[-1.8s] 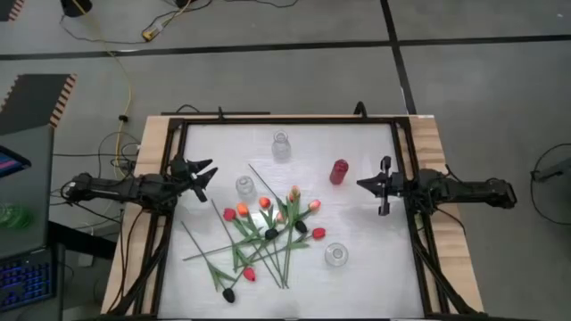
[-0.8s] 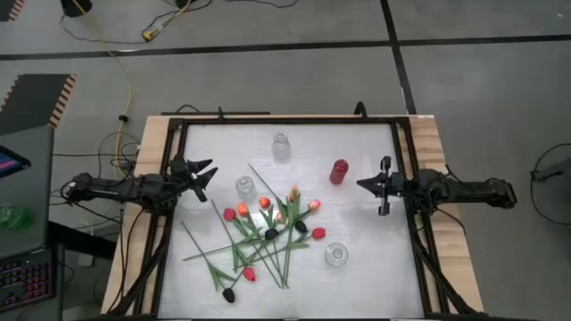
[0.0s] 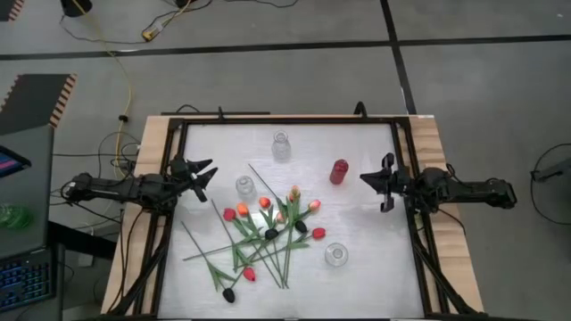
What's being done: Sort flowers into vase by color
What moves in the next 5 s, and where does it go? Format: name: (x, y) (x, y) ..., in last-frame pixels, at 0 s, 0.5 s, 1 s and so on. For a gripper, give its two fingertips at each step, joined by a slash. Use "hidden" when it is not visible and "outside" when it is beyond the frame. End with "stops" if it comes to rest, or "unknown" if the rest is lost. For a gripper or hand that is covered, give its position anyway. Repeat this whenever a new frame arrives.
robot's right gripper: (360, 176)/(360, 175) (363, 173)/(363, 166) (372, 169)/(370, 160) (341, 180)/(340, 171) (309, 200)/(313, 194) (291, 216)/(298, 210) (289, 219)/(296, 213) (290, 219)/(297, 214) (290, 217)/(296, 213) (292, 213)/(293, 212) (292, 212)/(293, 212)

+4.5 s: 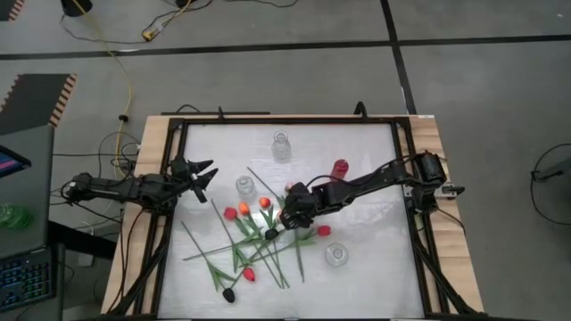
pale pink tulip: (294, 223) (294, 222) (292, 218) (289, 199) (289, 164) (290, 126) (292, 88) (287, 91) (282, 94) (282, 102) (282, 104)
robot's right gripper: (292, 213)/(293, 212) (292, 212)/(293, 212) (290, 210)/(290, 210) (290, 194)/(290, 194) (288, 160)/(289, 160) (286, 120)/(286, 119) (294, 94)/(294, 94) (294, 92)/(294, 92) (284, 98)/(284, 98) (284, 107)/(284, 106) (284, 109)/(285, 108)

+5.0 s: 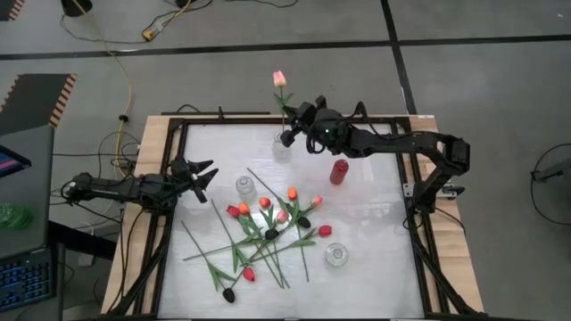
pale pink tulip: (282, 104) (282, 113) (277, 114) (271, 115) stops
robot's left gripper: (214, 163)/(218, 170) (214, 163)/(218, 170) (214, 163)/(219, 170) (222, 176)/(223, 184) (230, 191)/(230, 200) (244, 209)/(244, 218) (250, 227)/(251, 236) (250, 236)/(251, 245) (249, 237)/(251, 245) (249, 242)/(249, 243) (250, 244)/(250, 245)
robot's right gripper: (284, 109)/(285, 108) (283, 113)/(287, 109) (287, 125)/(295, 116) (296, 130)/(303, 121) (300, 139)/(307, 128) (304, 149)/(310, 138) (305, 155)/(310, 144) stops

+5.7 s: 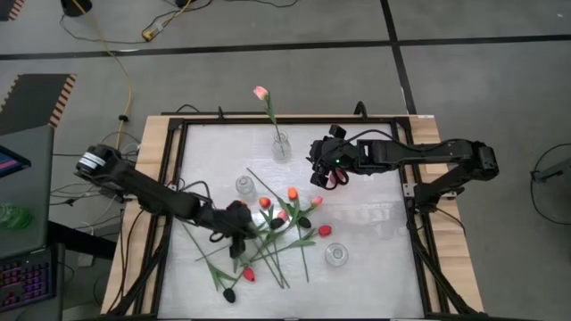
black tulip: (247, 236) (246, 191) (244, 154) (241, 143) (247, 145) (250, 148) (249, 154) (246, 158) stops
robot's left gripper: (257, 234)/(257, 235) (256, 186)/(256, 186) (251, 150)/(251, 150) (247, 137)/(247, 137) (253, 138)/(254, 138) (257, 141)/(257, 141) (253, 139)/(254, 140) (245, 143)/(249, 150) (231, 154)/(234, 161) (233, 184)/(234, 191) (250, 210)/(249, 218)
robot's right gripper: (307, 158)/(312, 146) (307, 158)/(312, 146) (307, 158)/(312, 147) (307, 158)/(312, 147) (307, 158)/(312, 147) (307, 158)/(312, 147) (307, 158)/(312, 147) (307, 158)/(312, 147) (305, 165)/(309, 154) (303, 181)/(306, 169) (306, 189)/(308, 177)

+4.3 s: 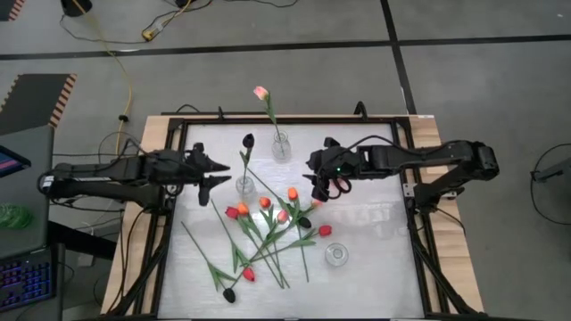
pink tulip: (287, 226) (287, 226) (287, 226) (287, 226) (287, 226) (287, 226) (287, 226) (287, 226) (287, 225) (288, 225) (290, 207)
robot's left gripper: (230, 170)/(232, 177) (242, 199)/(241, 206) (262, 221)/(261, 229) (278, 224)/(278, 232) (292, 222)/(294, 230) (288, 224)/(291, 231) (287, 222)/(290, 229) (288, 221)/(291, 228) (288, 221)/(290, 225) (289, 223)/(289, 223) (292, 212)/(292, 212)
robot's right gripper: (303, 176)/(307, 164) (305, 188)/(308, 176) (310, 190)/(312, 177) (311, 190)/(313, 177) (311, 190)/(313, 177) (311, 190)/(313, 177) (311, 190)/(313, 178) (310, 190)/(312, 177) (310, 190)/(312, 177) (310, 190)/(312, 177) (302, 184)/(305, 171)

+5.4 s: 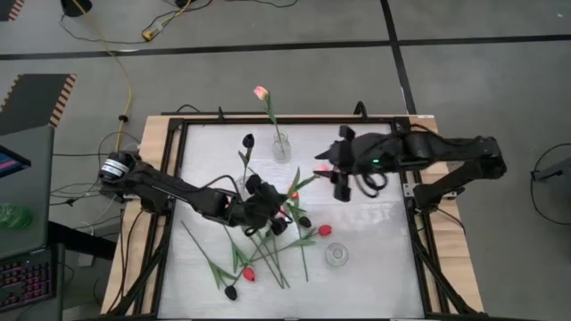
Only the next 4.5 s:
pink tulip: (291, 193) (295, 180) (307, 177) (309, 181) (309, 174) (309, 155) (309, 136) (307, 124) (301, 125) (297, 128)
robot's left gripper: (288, 196)/(288, 196) (294, 184)/(294, 184) (307, 181)/(307, 181) (308, 186)/(308, 186) (307, 184)/(308, 187) (280, 173)/(282, 183) (264, 196)/(264, 207) (264, 207)/(265, 218) stops
robot's right gripper: (316, 172)/(317, 158) (334, 178)/(336, 168) (316, 180)/(318, 171) (306, 187)/(307, 177) (306, 180)/(306, 178) (305, 162)/(305, 160) (305, 132)/(306, 131) (300, 121)/(300, 120) (295, 125)/(296, 123) (293, 127)/(295, 125)

